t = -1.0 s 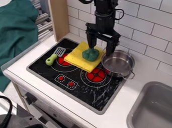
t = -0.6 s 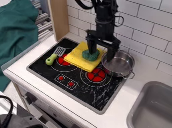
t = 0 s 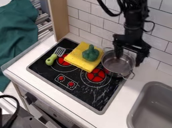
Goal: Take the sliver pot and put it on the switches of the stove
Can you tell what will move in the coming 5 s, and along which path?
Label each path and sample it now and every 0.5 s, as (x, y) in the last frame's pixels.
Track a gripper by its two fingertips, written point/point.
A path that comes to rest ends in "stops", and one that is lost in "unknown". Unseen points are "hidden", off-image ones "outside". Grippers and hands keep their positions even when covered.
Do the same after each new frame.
silver pot: (118, 64) (118, 64) (118, 64) (118, 64) (118, 64) (118, 64) (115, 63) (106, 54) (86, 57) (71, 61) (65, 70)
black robot gripper: (118, 59)/(137, 66) (125, 60)/(143, 68) (123, 65)/(141, 72) (120, 70)/(138, 78) (122, 72)/(137, 78) (126, 72)/(134, 76) (126, 71)/(131, 74) (119, 60)/(124, 63) (99, 62)/(105, 64) (84, 65)/(89, 67) (77, 73)/(82, 75)

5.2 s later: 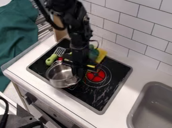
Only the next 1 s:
silver pot: (62, 75) (60, 77) (61, 80)
black robot gripper: (75, 77)/(80, 79) (72, 83)/(79, 85) (69, 80)/(82, 83)

